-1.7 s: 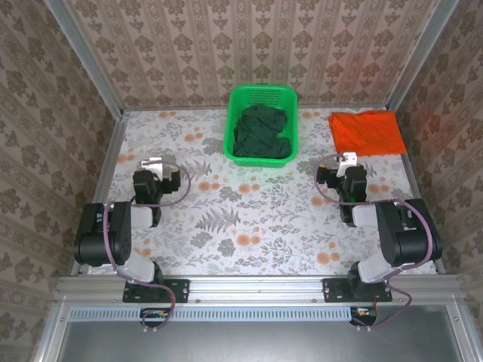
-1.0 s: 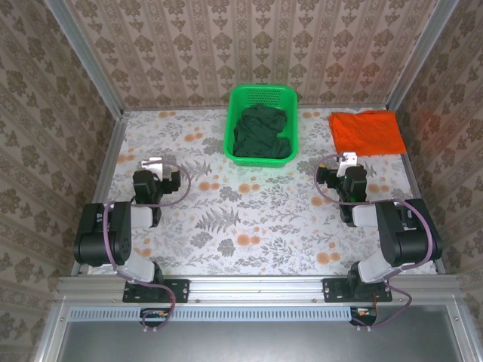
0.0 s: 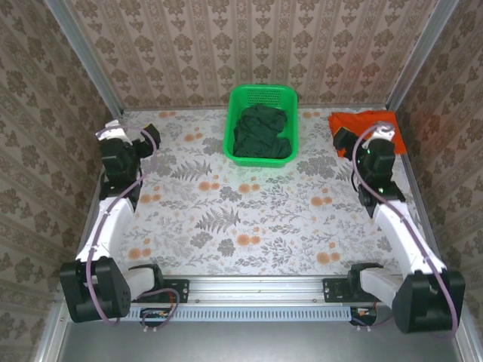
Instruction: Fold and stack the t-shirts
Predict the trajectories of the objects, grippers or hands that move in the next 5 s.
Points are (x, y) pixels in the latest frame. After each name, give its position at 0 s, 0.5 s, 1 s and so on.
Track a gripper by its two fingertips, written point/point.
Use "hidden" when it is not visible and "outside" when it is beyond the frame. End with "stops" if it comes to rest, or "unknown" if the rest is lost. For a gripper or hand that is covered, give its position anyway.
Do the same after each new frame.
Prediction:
dark green t-shirt: (260, 134) (260, 134) (260, 134) (310, 129) (359, 125) (376, 168) (326, 198) (315, 205) (313, 207) stops
green plastic basket: (261, 126) (261, 126) (261, 126) (261, 126) (261, 126) (247, 129) (193, 136) (164, 142) (163, 141) (148, 138) (133, 132)
robot's left gripper: (124, 138)/(149, 127) (200, 151)/(222, 145) (207, 173)/(229, 168) (204, 163)/(226, 157) (215, 155)/(234, 148) (224, 152)/(226, 152) (154, 168)/(157, 167) (113, 163)/(132, 153) (183, 154)/(206, 147) (189, 161)/(193, 161) (166, 153)/(170, 153)
robot's right gripper: (343, 130)/(365, 140) (262, 128)/(279, 132) (249, 146)/(261, 147) (258, 110)/(259, 110) (348, 65)/(349, 65) (386, 124)/(386, 124) (336, 169)/(336, 170) (321, 171)/(322, 171) (316, 173)/(317, 174) (317, 175)/(317, 175) (309, 177)/(310, 177)

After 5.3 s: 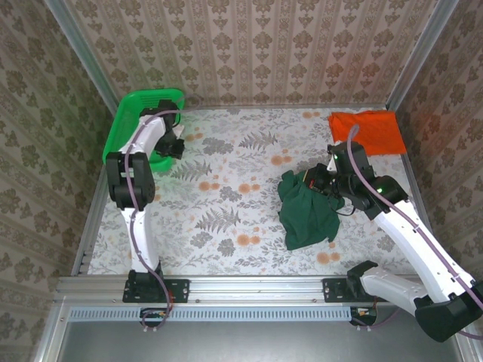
dark green t-shirt: (309, 208) (309, 208) (308, 209) (255, 200) (241, 203) (239, 204) (239, 203) (240, 200) (267, 194) (288, 191) (294, 194)
green plastic basket: (143, 130) (133, 124) stops
robot's left gripper: (172, 158)/(176, 159) (163, 149)/(167, 150) (151, 143)/(175, 147) (160, 133)/(188, 126) (193, 200)/(215, 195) (191, 229)/(207, 224) (192, 237)/(202, 232) (195, 229)/(195, 229) (195, 170)/(195, 170) (216, 184)/(226, 182) (282, 223)/(298, 229)
robot's right gripper: (306, 178)/(307, 178) (306, 179)/(307, 179) (302, 178)/(304, 179) (269, 146)/(280, 148) (299, 176)/(315, 181) (284, 224)/(294, 229) (271, 225)/(277, 227) (279, 211)/(280, 211) (305, 169)/(305, 169) (322, 153)/(323, 153) (335, 168)/(338, 169)

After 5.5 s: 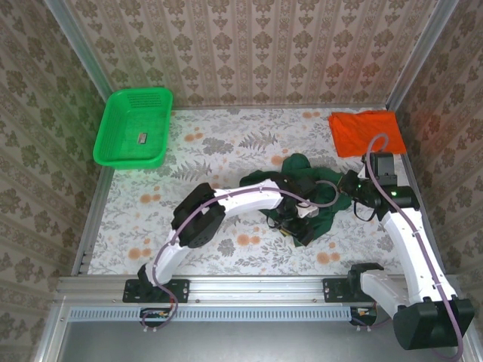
dark green t-shirt: (299, 196) (299, 190) (291, 154) (280, 148) (278, 159) (270, 171) (261, 183) (260, 186) (249, 180) (244, 170) (244, 168)
robot's left gripper: (290, 236)/(304, 244) (294, 236)/(294, 236) (238, 103)/(238, 103) (184, 83)/(184, 83) (182, 32)/(182, 32) (166, 104)/(167, 104) (163, 176)/(177, 167) (213, 195)/(227, 193) (203, 179)/(216, 177) (201, 155)/(220, 152) (198, 170)/(219, 165)
robot's right gripper: (342, 183)/(344, 185) (343, 185)/(345, 186) (360, 130)/(361, 131) (365, 120)/(366, 121) (363, 77)/(363, 78) (334, 149)/(334, 149) (322, 197)/(338, 207) (305, 197)/(313, 200) (279, 214)/(285, 220) (244, 200)/(256, 212) (316, 153)/(326, 164)

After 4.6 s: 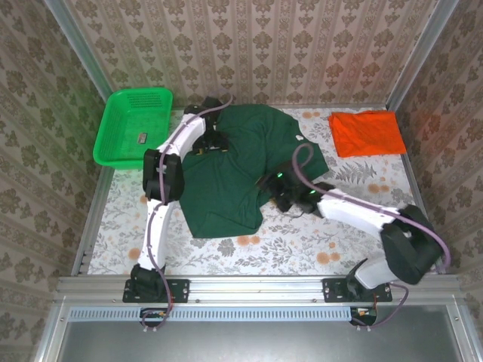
dark green t-shirt: (244, 168) (244, 168) (244, 167) (249, 168) (256, 170) stops
robot's left gripper: (202, 153)/(222, 150) (197, 188)/(218, 184) (192, 205)/(211, 203) (188, 198)/(205, 197) (183, 193)/(200, 192) (181, 186)/(202, 183) (180, 211)/(200, 203) (184, 209)/(203, 200) (186, 210)/(204, 201) (190, 211)/(204, 201) (194, 212)/(206, 204)
robot's right gripper: (260, 186)/(271, 199) (315, 150)/(326, 159) (310, 159)/(315, 161) (319, 180)/(320, 180) (342, 204)/(351, 213) (335, 175)/(341, 180) (320, 173)/(327, 176) (322, 176)/(324, 177) (322, 177)/(322, 178) (318, 197)/(318, 197) (316, 208)/(316, 208)

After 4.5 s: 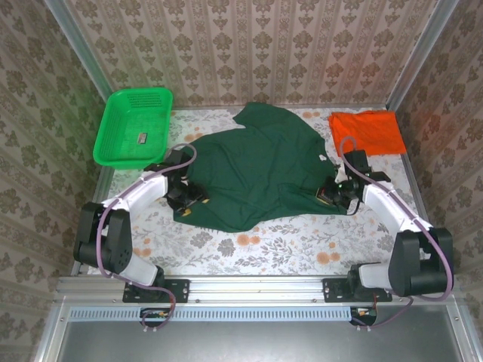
dark green t-shirt: (258, 170) (257, 170) (257, 170) (257, 170) (257, 170) (257, 171) (258, 176) (259, 180) stops
robot's left gripper: (190, 211)/(204, 202) (194, 212)/(206, 204) (198, 209)/(201, 207) (195, 208)/(203, 203) (198, 209)/(205, 205) (202, 207)/(202, 207) (199, 206)/(199, 206) (170, 235)/(170, 235) (160, 242)/(165, 238) (192, 189)/(199, 186) (197, 175)/(204, 173)
robot's right gripper: (318, 197)/(318, 197) (316, 208)/(316, 208) (316, 209)/(317, 209) (316, 210)/(317, 210) (316, 210)/(317, 210) (315, 210)/(316, 211) (315, 203)/(315, 204) (330, 200)/(331, 200) (348, 217)/(355, 229) (305, 169)/(313, 174) (287, 137)/(294, 141)

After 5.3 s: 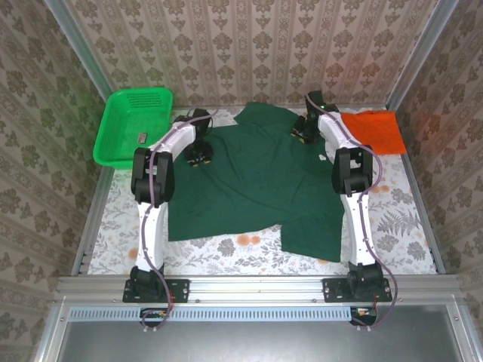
dark green t-shirt: (259, 179) (260, 168) stops
robot's left gripper: (197, 165)/(204, 163) (199, 151)/(212, 147) (181, 154)/(204, 145) (153, 209)/(170, 197) (162, 225)/(172, 215) (165, 227)/(174, 217) (165, 227)/(174, 218) (166, 227)/(175, 218) (165, 227)/(175, 218) (165, 221)/(176, 212) (164, 222)/(177, 212)
robot's right gripper: (295, 135)/(302, 139) (306, 119)/(314, 127) (314, 101)/(333, 111) (355, 116)/(380, 128) (326, 237)/(338, 249) (325, 246)/(333, 254) (323, 244)/(330, 252) (325, 246)/(330, 253) (326, 248)/(330, 254) stops

